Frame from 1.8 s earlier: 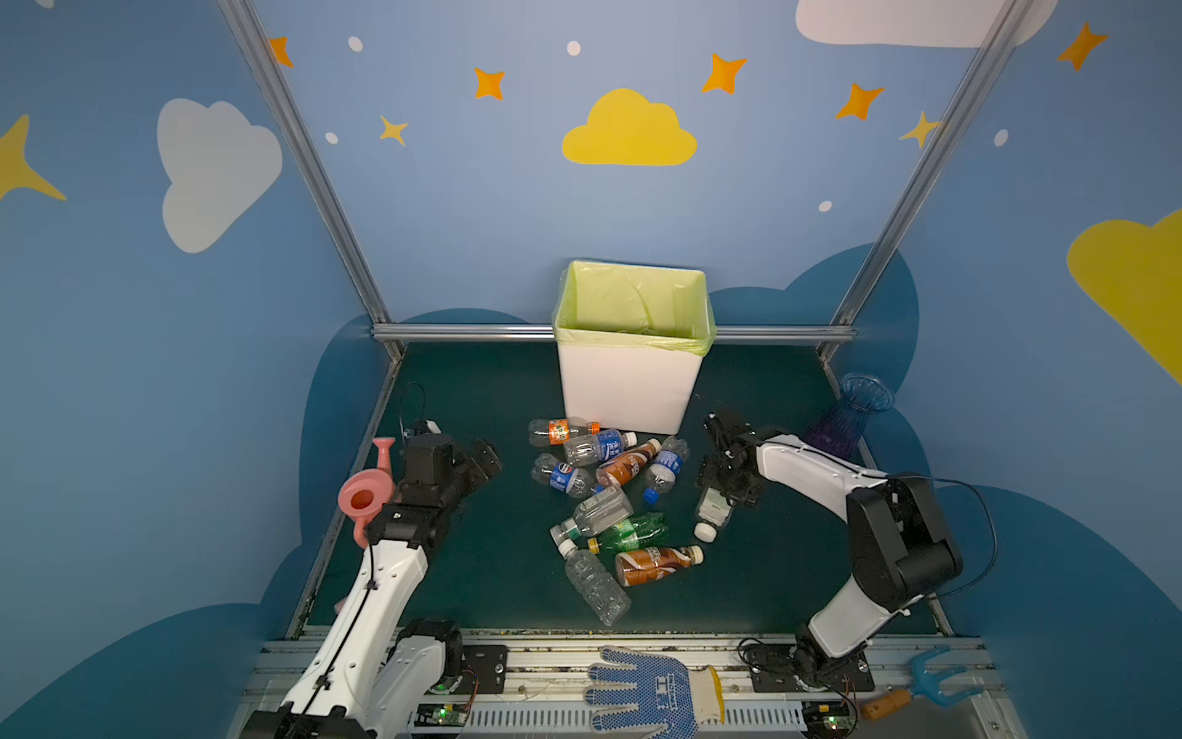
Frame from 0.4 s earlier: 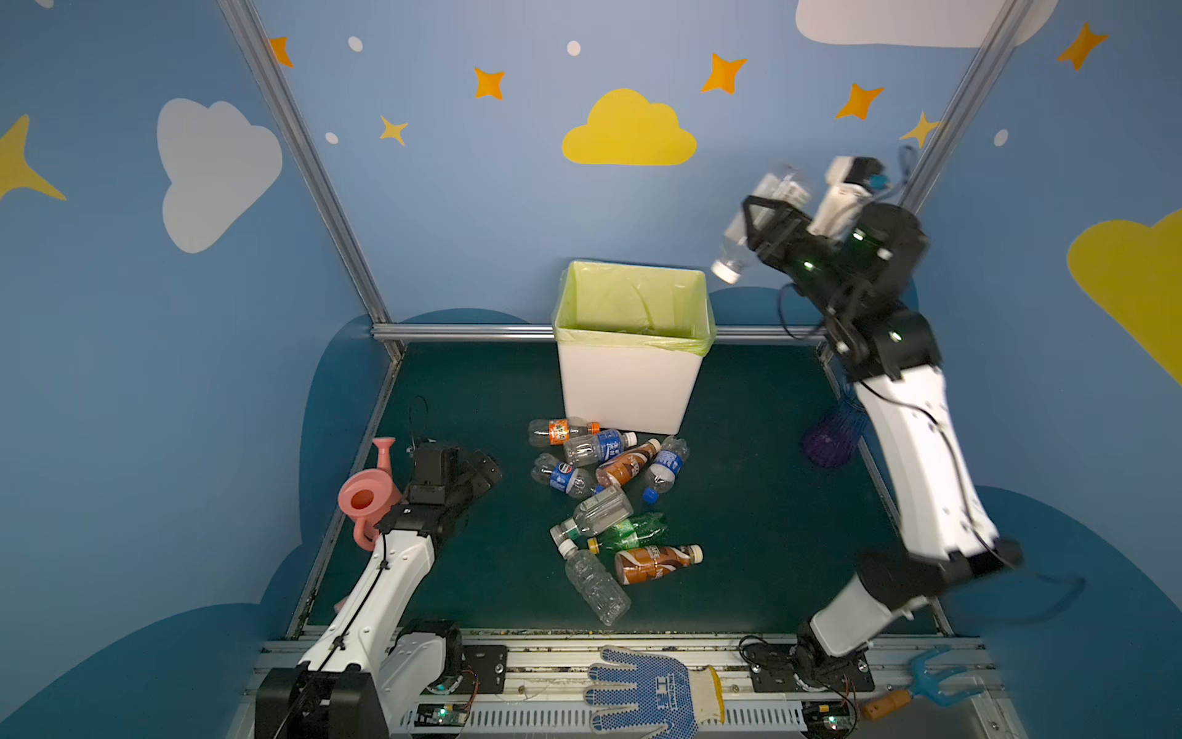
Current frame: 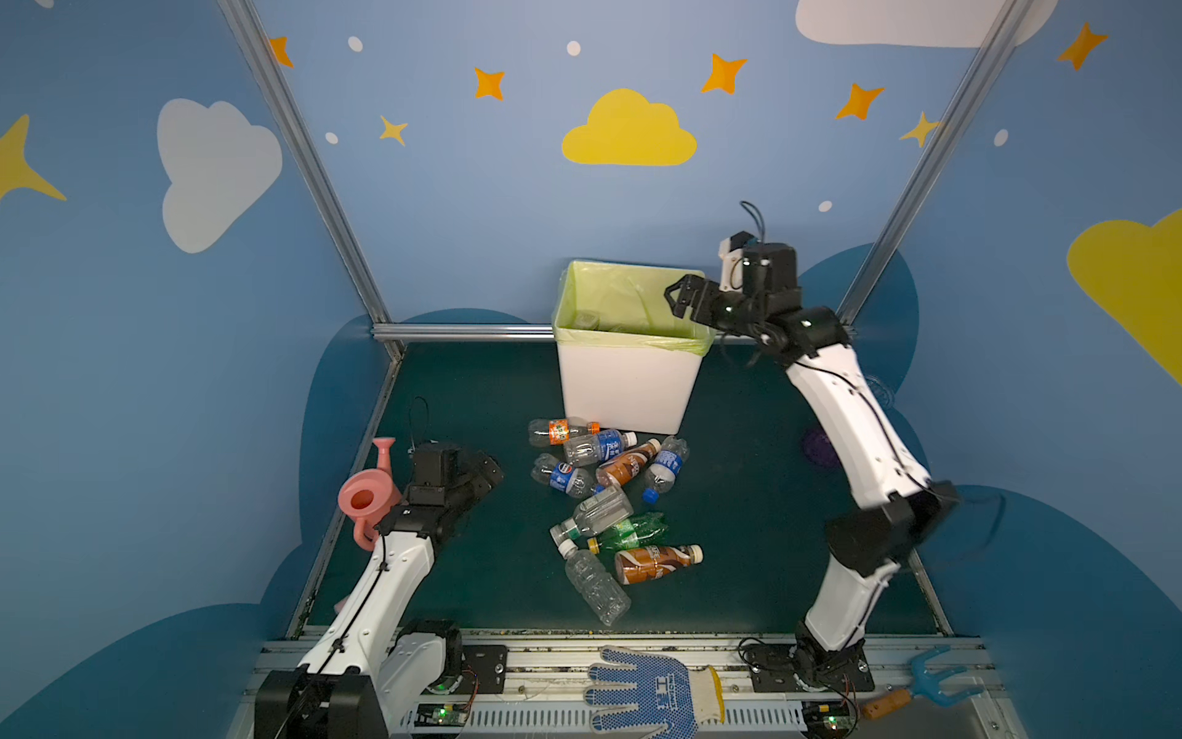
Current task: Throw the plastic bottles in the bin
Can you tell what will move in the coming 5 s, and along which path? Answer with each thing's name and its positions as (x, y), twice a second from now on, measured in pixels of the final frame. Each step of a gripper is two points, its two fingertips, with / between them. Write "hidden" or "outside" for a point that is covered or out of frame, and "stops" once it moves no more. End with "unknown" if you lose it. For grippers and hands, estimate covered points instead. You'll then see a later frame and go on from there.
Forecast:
large clear bottle with white cap: (595, 582) (595, 582) (595, 582) (595, 582) (593, 579) (582, 554) (524, 364) (612, 263) (665, 320) stops
left gripper: (491, 456)/(502, 477) (508, 462)/(521, 484) (552, 515)/(563, 536) (582, 551)/(581, 578) (600, 558)/(582, 587) (591, 539)/(573, 569) (533, 346)/(537, 396) (615, 230)/(615, 273) (637, 285)/(629, 327) (587, 402)/(583, 439) (557, 451)/(559, 483)
right gripper: (667, 290)/(676, 316) (718, 364)/(724, 392) (757, 449)/(748, 473) (757, 452)/(748, 476) (763, 455)/(753, 479) (768, 458)/(759, 480) (774, 459)/(764, 481) (783, 464)/(771, 487) (773, 479)/(763, 503) (737, 508)/(729, 533) (683, 531)/(685, 562)

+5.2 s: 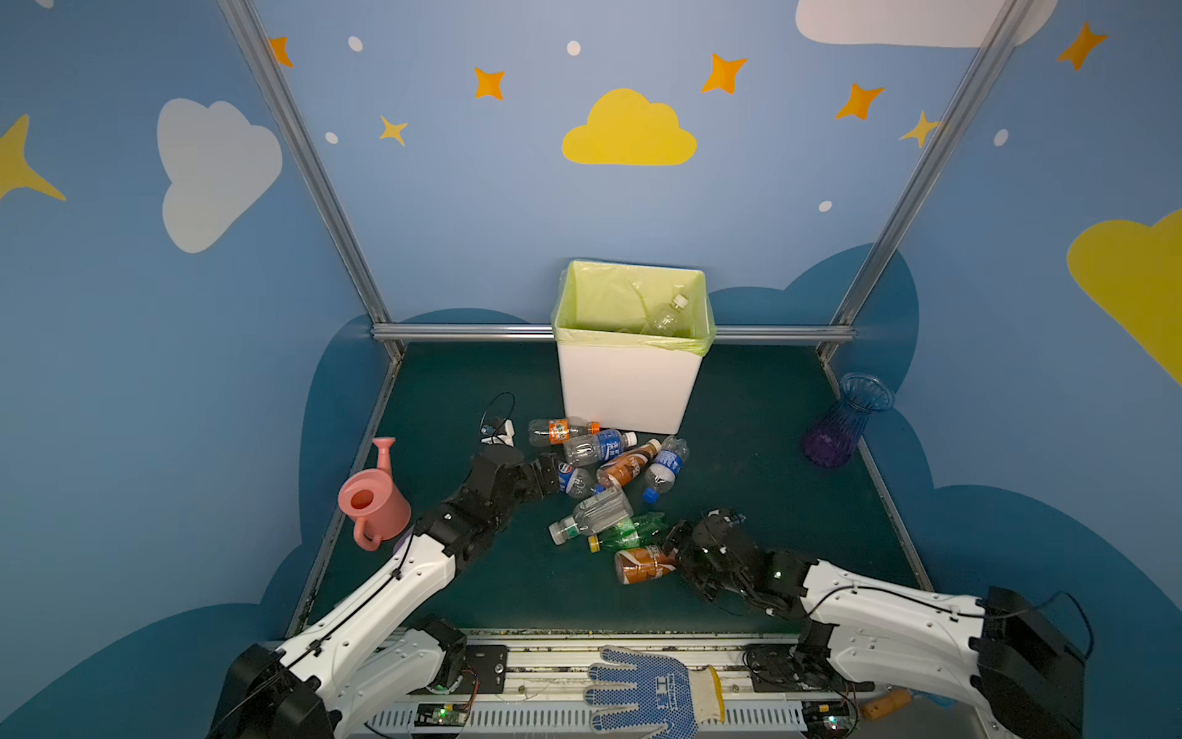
brown coffee bottle: (656, 563) (650, 565) (649, 565) (700, 531) (809, 345) (690, 280) (608, 304) (585, 318) stops
left gripper: (554, 462)/(556, 491) (545, 469)/(549, 497) (540, 471)/(545, 498) (539, 473)/(543, 500) (545, 479)/(550, 507) (551, 482)/(557, 510) (577, 487)/(575, 519) (606, 500)/(596, 533) (620, 511)/(605, 542) (631, 512)/(612, 542) (647, 509)/(623, 541)
right gripper: (665, 538)/(672, 571) (653, 546)/(667, 578) (649, 548)/(665, 577) (695, 516)/(711, 547) (793, 335)/(803, 383) (687, 267)/(697, 302) (736, 263)/(745, 310) (775, 344)/(772, 382) (774, 428)/(762, 453) (775, 451)/(763, 474) (779, 454)/(766, 477)

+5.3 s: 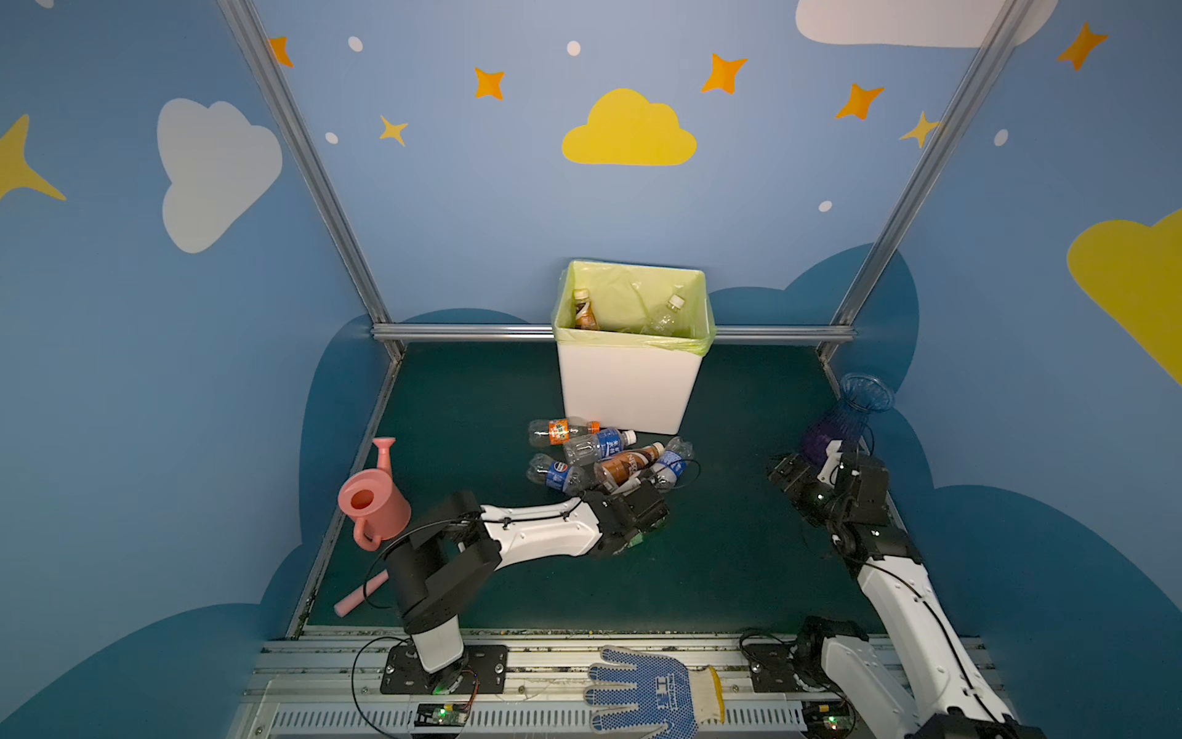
clear square bottle: hidden hidden hidden (556, 551) (554, 552) (555, 537) (557, 477) (566, 320) (590, 261) (610, 323) (613, 331)
left gripper: (658, 506)/(630, 539) (650, 510)/(623, 540) (619, 527)/(591, 538) (587, 546)/(555, 535) (581, 551)/(548, 536) (579, 535)/(549, 527) (577, 469)/(559, 493) (584, 310)/(577, 357) (593, 254)/(588, 308) (581, 323)/(573, 377) (555, 430)/(552, 473)
right gripper: (781, 456)/(768, 479) (784, 456)/(771, 479) (785, 456)/(772, 479) (785, 456)/(772, 479) (786, 457)/(773, 479) (787, 459)/(775, 481) (788, 461)/(777, 482) (793, 461)/(781, 481) (785, 463)/(772, 482) (762, 469)/(749, 485) (696, 489)/(687, 513)

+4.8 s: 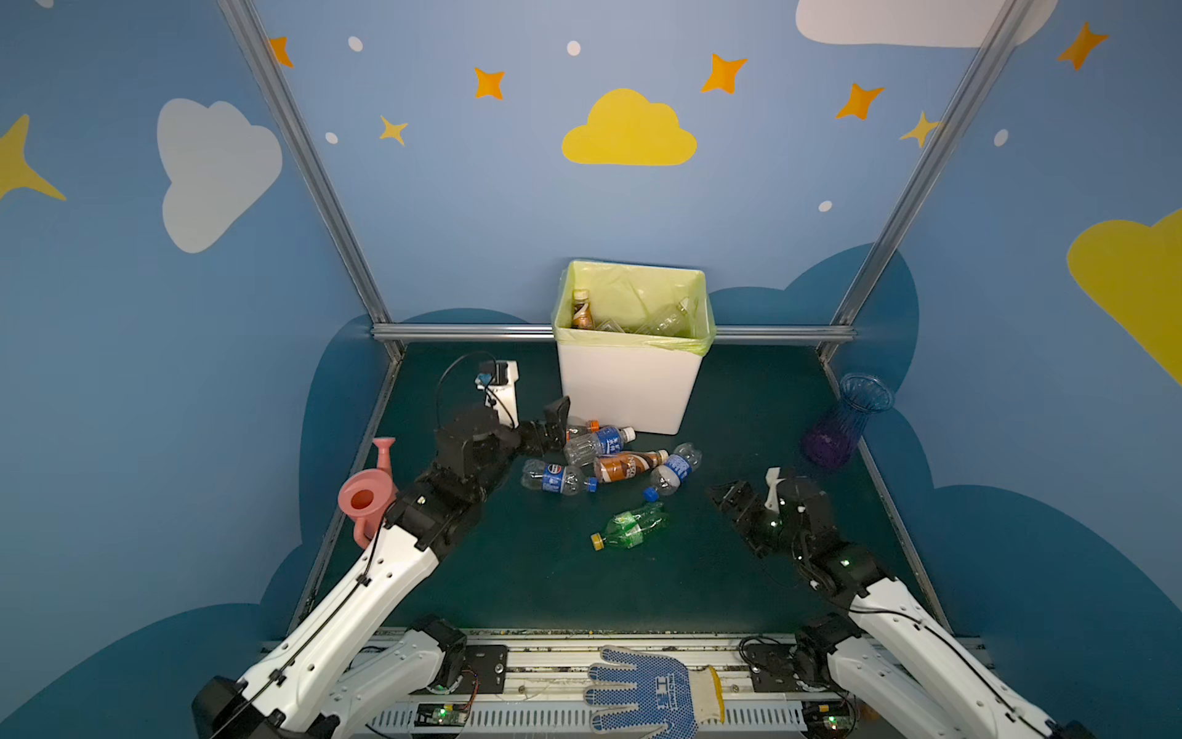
green bottle with yellow cap: (632, 528) (632, 528) (632, 528) (632, 532) (644, 544) (654, 523) (713, 422) (779, 273) (628, 327) hidden hidden
left gripper: (567, 399)/(561, 445) (541, 466)/(540, 504) (533, 481)/(534, 518) (527, 485)/(531, 522) (526, 487)/(530, 524) (526, 488)/(530, 525) (529, 489)/(532, 523) (535, 489)/(538, 520) (540, 484)/(543, 516) (551, 489)/(552, 520) (555, 492)/(555, 522)
right gripper: (728, 482)/(715, 503) (659, 497)/(655, 525) (631, 504)/(648, 536) (630, 512)/(651, 542) (633, 526)/(664, 542) (641, 504)/(673, 517) (701, 403)/(720, 434) (773, 247)/(770, 305) (654, 307)/(655, 336) (705, 407)/(700, 434) (702, 459)/(703, 486)

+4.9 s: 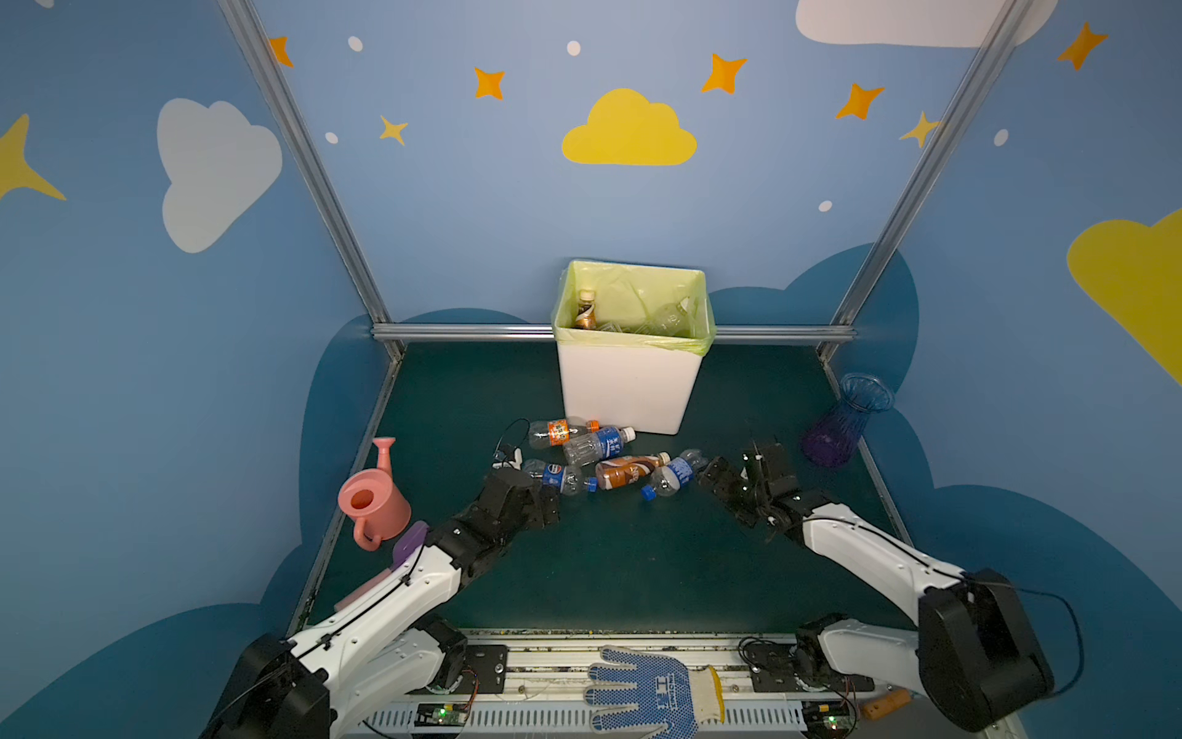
blue-label bottle with blue cap: (676, 475) (676, 475) (708, 421) (740, 367) (697, 345) (636, 330) hidden hidden hidden hidden hidden
brown coffee bottle: (630, 471) (630, 471) (630, 471) (630, 471) (630, 471) (630, 471) (630, 471) (630, 471) (630, 471) (633, 467) (654, 440)
left gripper: (556, 491)/(556, 521) (550, 493)/(550, 525) (546, 493)/(546, 526) (542, 493)/(542, 526) (546, 492)/(546, 524) (551, 490)/(551, 520) (552, 491)/(553, 520) (546, 496)/(547, 525) (537, 503)/(540, 532) stops
right gripper: (707, 460)/(706, 486) (682, 456)/(694, 486) (706, 407)/(720, 442) (730, 357)/(745, 399) (724, 307)/(738, 351) (710, 258)/(723, 302) (705, 358)/(707, 390) (672, 442)/(673, 469) (638, 458)/(645, 489) (631, 455)/(640, 486) (647, 434)/(659, 464)

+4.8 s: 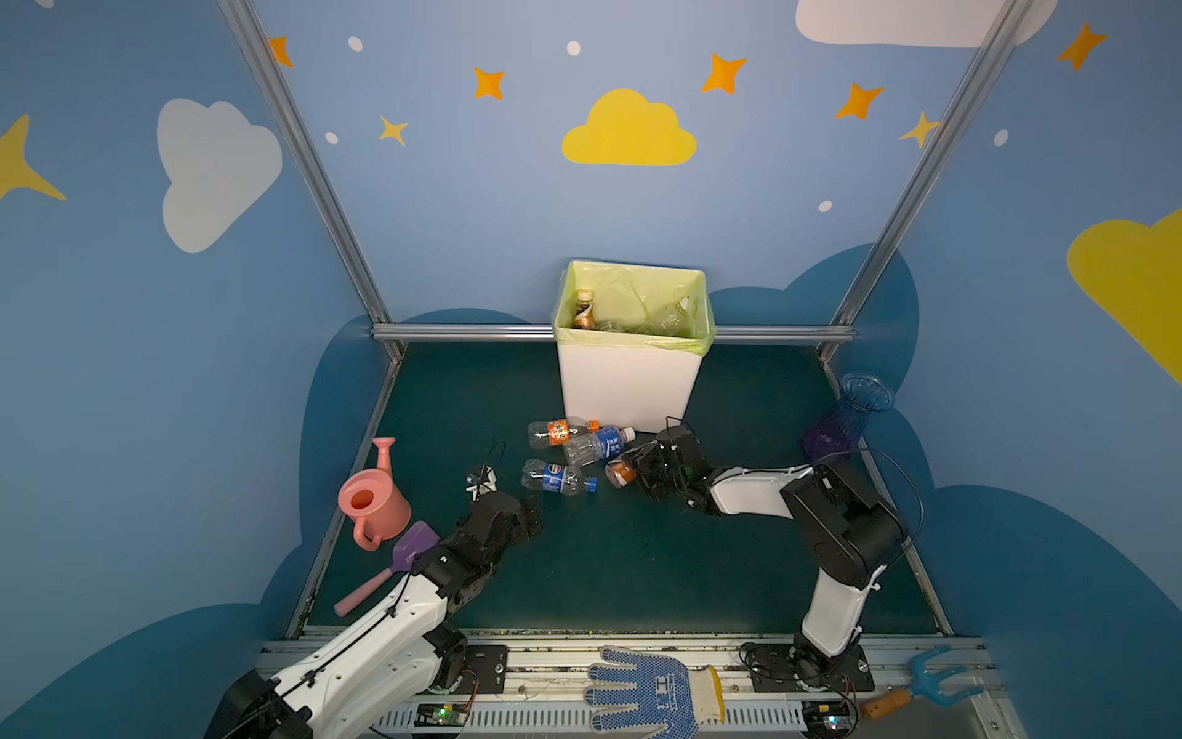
brown coffee bottle: (637, 464) (680, 405) (663, 360) (631, 319) stops
left gripper: (534, 506)/(537, 534) (534, 506)/(537, 534) (539, 500)/(542, 528) (545, 493)/(547, 521) (547, 488)/(551, 514) (548, 482)/(555, 506) (553, 473)/(555, 500) (559, 466)/(555, 495) stops
right gripper: (632, 454)/(643, 482) (670, 404)/(684, 436) (666, 349)/(678, 382) (651, 294)/(659, 327) (692, 318)/(696, 355) (712, 415)/(710, 444) (741, 463)/(732, 489) (765, 491)/(752, 515) stops

